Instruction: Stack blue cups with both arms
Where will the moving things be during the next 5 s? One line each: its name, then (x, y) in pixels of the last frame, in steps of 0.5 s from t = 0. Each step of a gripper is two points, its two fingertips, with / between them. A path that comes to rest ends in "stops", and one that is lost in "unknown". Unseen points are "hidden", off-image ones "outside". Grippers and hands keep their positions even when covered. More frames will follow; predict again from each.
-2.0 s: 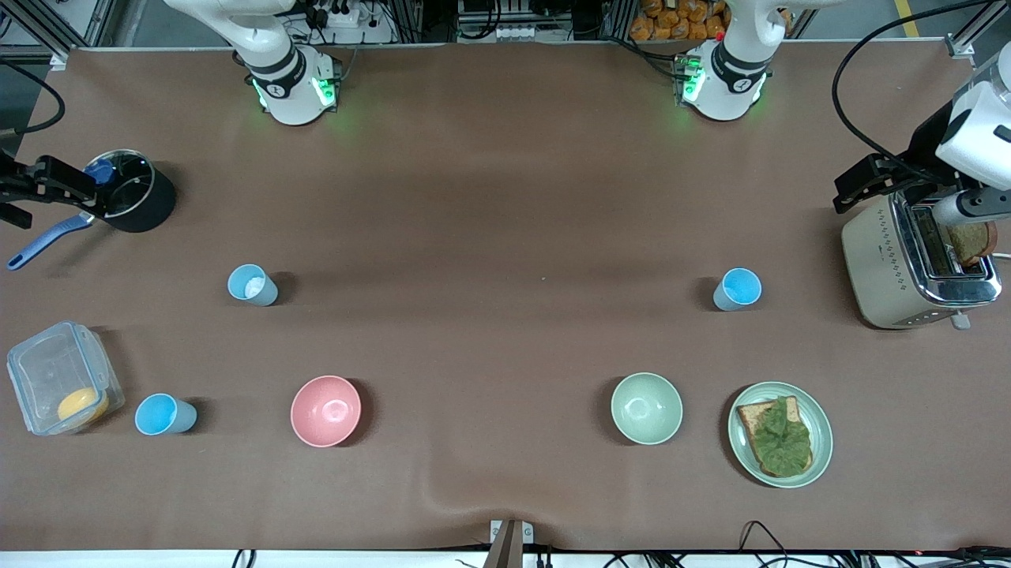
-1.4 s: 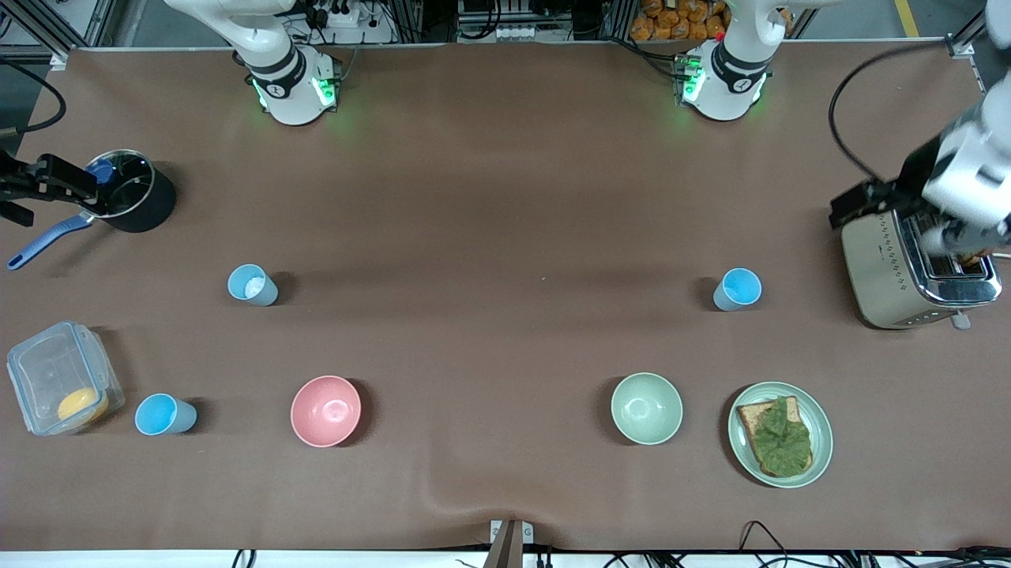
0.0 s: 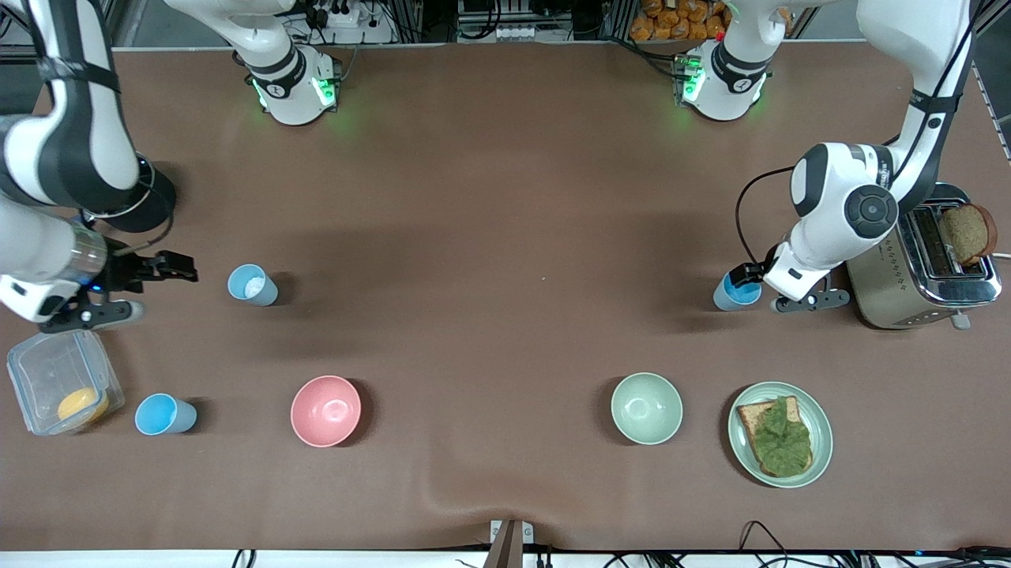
pale blue cup: (253, 286) (253, 286) (253, 286) (253, 286) (253, 286) (283, 280) (321, 272) (373, 264) (464, 251) (489, 249) (490, 249)
bright blue cup: (736, 290) (736, 290) (736, 290) (737, 294) (748, 274) (745, 259) (739, 247) (735, 238) stops
robot's left gripper: (737, 285)/(779, 279) (734, 285)/(773, 280) (742, 292)/(754, 291) (748, 295)/(750, 295) (760, 282)/(761, 282) (787, 246)/(789, 246) (752, 239)/(754, 239) stops
robot's right gripper: (143, 287)/(194, 277) (181, 298)/(226, 289) (198, 295)/(240, 286) (197, 292)/(238, 282) (209, 294)/(244, 285) (241, 289)/(246, 288) (257, 289)/(258, 288) (357, 267)/(359, 267) (449, 249)/(451, 249) (474, 247)/(476, 247) (451, 248)/(480, 252)

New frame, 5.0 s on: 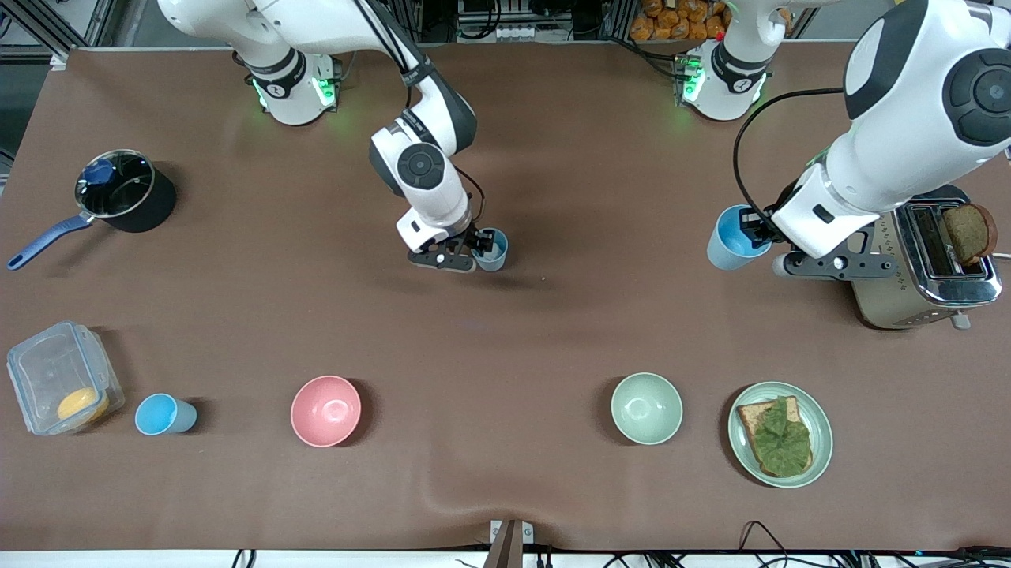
bright blue cup: (735, 238) (732, 238) (630, 236) (524, 234) (508, 237) (492, 240) stops
robot's left gripper: (754, 243)/(756, 243) (751, 243)/(753, 243) (670, 234)/(672, 234) (545, 231)/(547, 231) (505, 232)/(507, 232) (499, 230)/(501, 230) (501, 233)/(502, 233) (497, 234)/(507, 232) (492, 249)/(535, 240) (626, 264)/(677, 240) (724, 277)/(778, 251)
robot's right gripper: (454, 248)/(481, 252) (376, 252)/(422, 256) (259, 278)/(308, 276) (126, 230)/(182, 230) (97, 223)/(157, 222) (58, 226)/(121, 227) (47, 231)/(110, 226) (53, 230)/(116, 226) (59, 230)/(121, 228) stops

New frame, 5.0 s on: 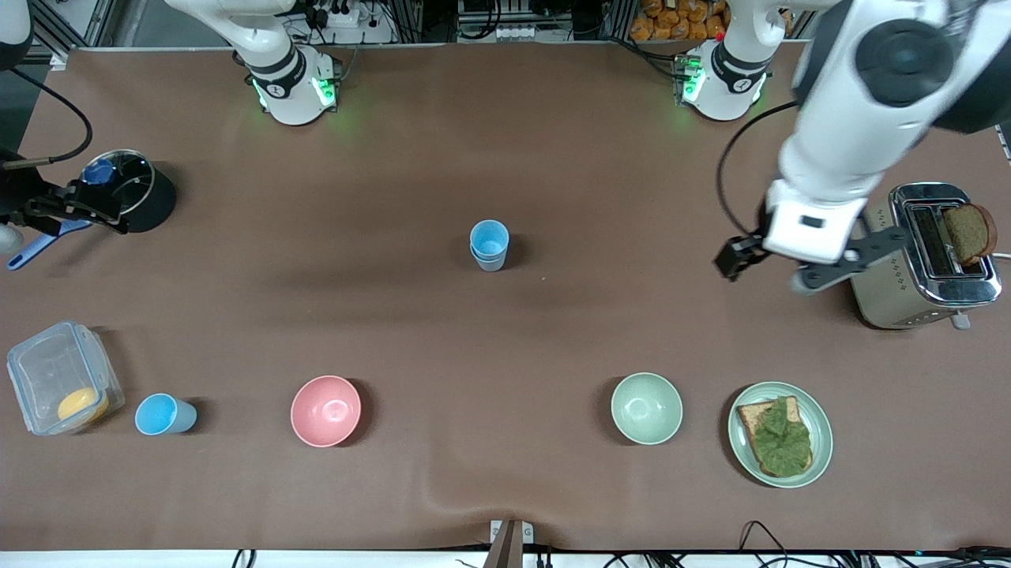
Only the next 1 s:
robot's left gripper: (731, 276)/(786, 251) (837, 242)/(901, 231) (850, 234)/(915, 227)

